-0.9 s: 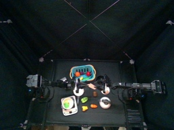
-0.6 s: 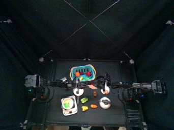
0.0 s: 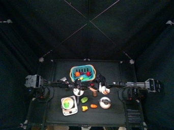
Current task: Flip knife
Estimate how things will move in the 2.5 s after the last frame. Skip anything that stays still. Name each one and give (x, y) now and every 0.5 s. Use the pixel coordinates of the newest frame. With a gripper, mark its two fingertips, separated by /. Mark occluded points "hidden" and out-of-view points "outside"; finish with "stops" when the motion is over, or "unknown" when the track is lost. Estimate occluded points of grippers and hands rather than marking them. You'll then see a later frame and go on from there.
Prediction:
pink toy knife: (93, 89) (92, 86) (94, 79) (98, 77) (100, 76) (100, 76)
left gripper: (90, 87)/(89, 88) (91, 84)/(90, 86) (92, 79)/(92, 80) (96, 77)/(97, 78) (98, 76)/(99, 78) (98, 77)/(98, 78)
right gripper: (89, 82)/(89, 87) (96, 80)/(96, 84) (98, 78)/(98, 83) (99, 78)/(98, 83) stops

